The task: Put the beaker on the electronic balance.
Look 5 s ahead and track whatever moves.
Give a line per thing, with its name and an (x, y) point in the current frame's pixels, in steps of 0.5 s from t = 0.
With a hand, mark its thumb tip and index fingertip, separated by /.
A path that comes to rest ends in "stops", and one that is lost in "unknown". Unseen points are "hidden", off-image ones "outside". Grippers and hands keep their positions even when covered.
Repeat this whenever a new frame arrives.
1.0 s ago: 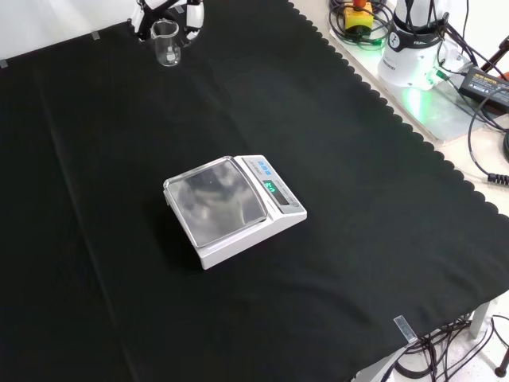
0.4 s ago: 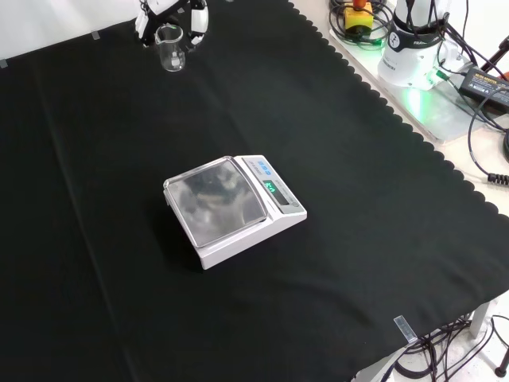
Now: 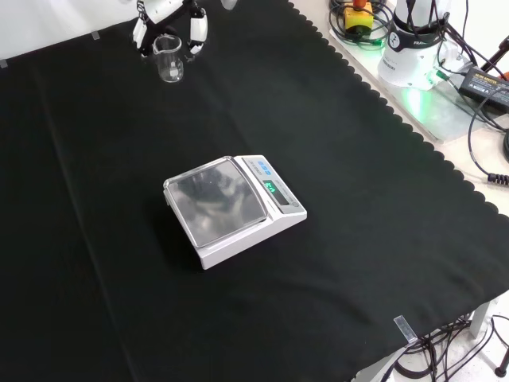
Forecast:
clear glass beaker: (169, 58) (166, 83) (177, 117) (190, 136) (201, 152) (204, 161) (207, 175) (209, 184) (211, 186) stops
white and black five-fingered robot hand: (186, 59)/(151, 60) (185, 80)/(150, 86) (196, 114)/(161, 122) (208, 133)/(174, 143) (219, 149)/(185, 161) (222, 158)/(189, 170) (223, 171)/(191, 184) (225, 180)/(193, 193) (227, 184)/(195, 196) (228, 185)/(196, 197) (235, 192)/(193, 201)

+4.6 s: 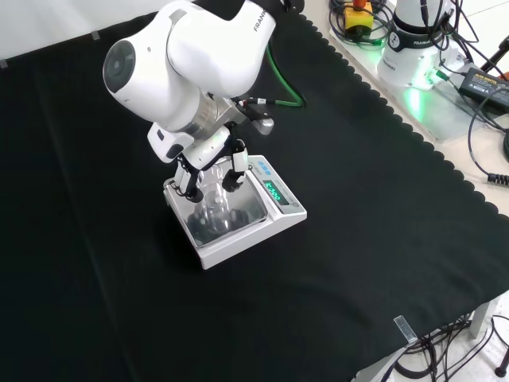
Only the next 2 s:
white and black five-fingered robot hand: (228, 185)/(196, 197) (237, 193)/(192, 202) (243, 195)/(185, 201) (245, 172)/(178, 175) (247, 132)/(177, 126)

